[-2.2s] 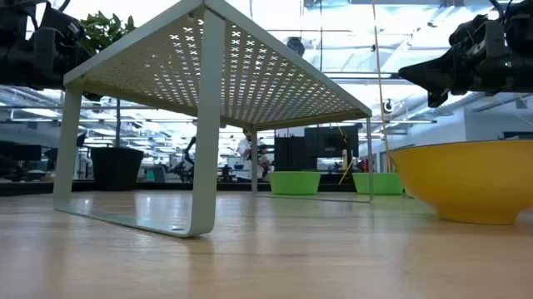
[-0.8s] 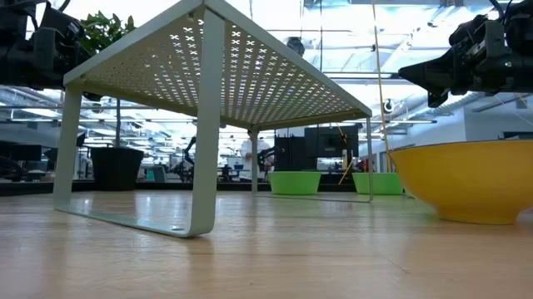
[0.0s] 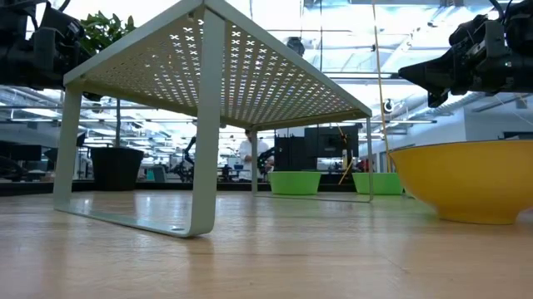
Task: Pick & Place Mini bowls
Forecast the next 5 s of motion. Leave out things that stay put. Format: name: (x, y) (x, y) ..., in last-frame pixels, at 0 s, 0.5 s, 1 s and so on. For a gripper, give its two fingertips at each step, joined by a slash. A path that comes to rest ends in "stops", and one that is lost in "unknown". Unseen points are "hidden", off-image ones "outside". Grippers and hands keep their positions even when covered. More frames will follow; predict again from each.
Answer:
robot's right gripper: (400, 84)/(400, 84) (400, 84)/(400, 84) (400, 84)/(400, 84) (400, 84)/(400, 84) (400, 84)/(400, 84) (400, 84)/(400, 84) (400, 84)/(400, 84) (399, 81)/(399, 81) (393, 75)/(394, 81) (441, 120)/(459, 120) (459, 160)/(478, 158)

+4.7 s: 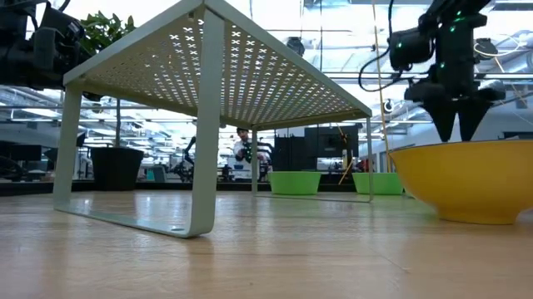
green mini bowl: (431, 182) (431, 182) (431, 182) (431, 182) (431, 182) (431, 182) (431, 182) (431, 182) hidden (380, 105) hidden
robot's right gripper: (452, 137)/(470, 136) (456, 169)/(475, 167) (455, 173)/(470, 171) (455, 178)/(468, 177) (449, 177)/(461, 176) (455, 173)/(466, 173) (456, 173)/(467, 173) (462, 173)/(467, 173) (449, 157)/(449, 157) (394, 100)/(394, 100) (362, 52)/(362, 52)

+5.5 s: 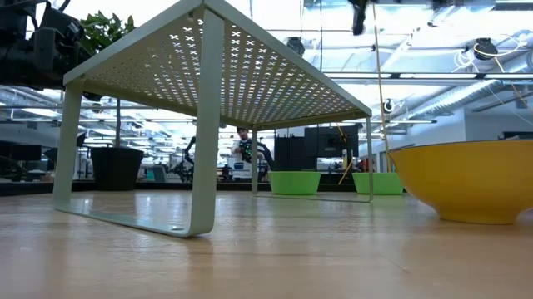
green mini bowl: hidden hidden hidden (266, 19) (283, 52) (294, 72) (297, 79) (296, 83) stops
robot's right gripper: outside outside outside (284, 34)/(284, 34) (300, 69)/(300, 69) (312, 85)/(312, 85) (310, 85)/(311, 85) (310, 85)/(311, 86) (300, 79)/(306, 86) (305, 66)/(311, 74) (324, 41)/(329, 49)

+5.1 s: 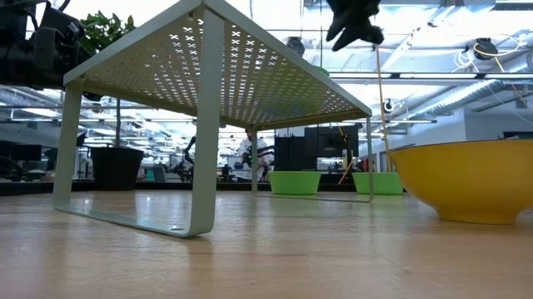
robot's right gripper: (331, 39)/(336, 46) (370, 30)/(376, 36) (392, 37)/(399, 40) (393, 38)/(399, 40) (384, 71)/(390, 73) (396, 113)/(402, 115) (416, 80)/(422, 84) (411, 82)/(415, 87) (403, 73)/(402, 81) (402, 81)/(400, 89) (402, 101)/(402, 107)

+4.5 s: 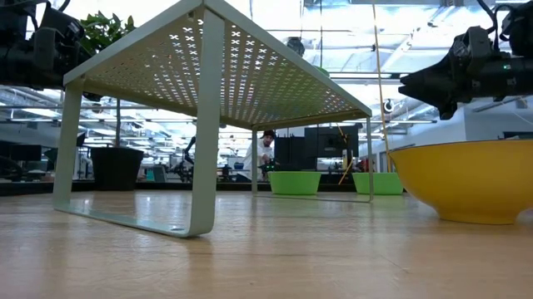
robot's right gripper: (402, 81)/(400, 89) (401, 101)/(402, 108) (400, 112)/(402, 117) (397, 114)/(400, 115) (394, 102)/(397, 103) (393, 103)/(397, 108) (392, 106)/(395, 113) (393, 106)/(399, 108) (386, 134)/(398, 135) (399, 168)/(412, 168) (400, 173)/(411, 173)

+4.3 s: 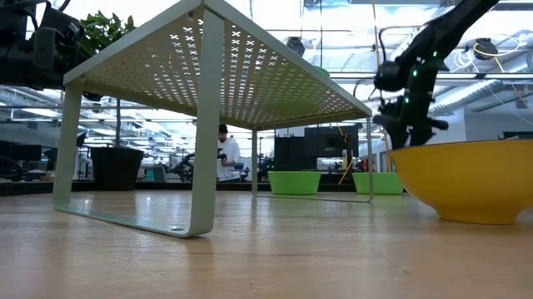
robot's right gripper: (396, 155)/(409, 155) (397, 171)/(409, 171) (402, 175)/(411, 175) (395, 174)/(403, 175) (392, 173)/(400, 174) (393, 173)/(399, 174) (394, 174)/(399, 174) (395, 174)/(398, 174) (395, 174)/(398, 174) (396, 174)/(397, 174) (400, 178)/(400, 178)

